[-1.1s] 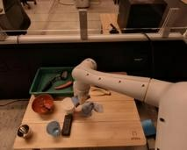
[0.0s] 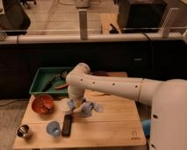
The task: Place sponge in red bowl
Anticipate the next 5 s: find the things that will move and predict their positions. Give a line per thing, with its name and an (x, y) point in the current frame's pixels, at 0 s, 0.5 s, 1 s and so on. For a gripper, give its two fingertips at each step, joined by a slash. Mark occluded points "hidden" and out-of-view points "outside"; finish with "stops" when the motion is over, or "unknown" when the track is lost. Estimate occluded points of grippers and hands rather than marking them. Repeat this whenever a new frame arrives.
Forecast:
blue sponge: (72, 104) (61, 99) (51, 94) (41, 96) (37, 101) (37, 103) (39, 103) (40, 104) (42, 104) stops
robot's right gripper: (73, 103)/(72, 102) (65, 93)/(64, 91) (54, 89)/(52, 88) (41, 95)/(39, 94) (37, 101)/(34, 99) (42, 105)/(28, 99) (45, 106)/(28, 98) (44, 102)/(26, 94) (44, 100)/(24, 92) stops

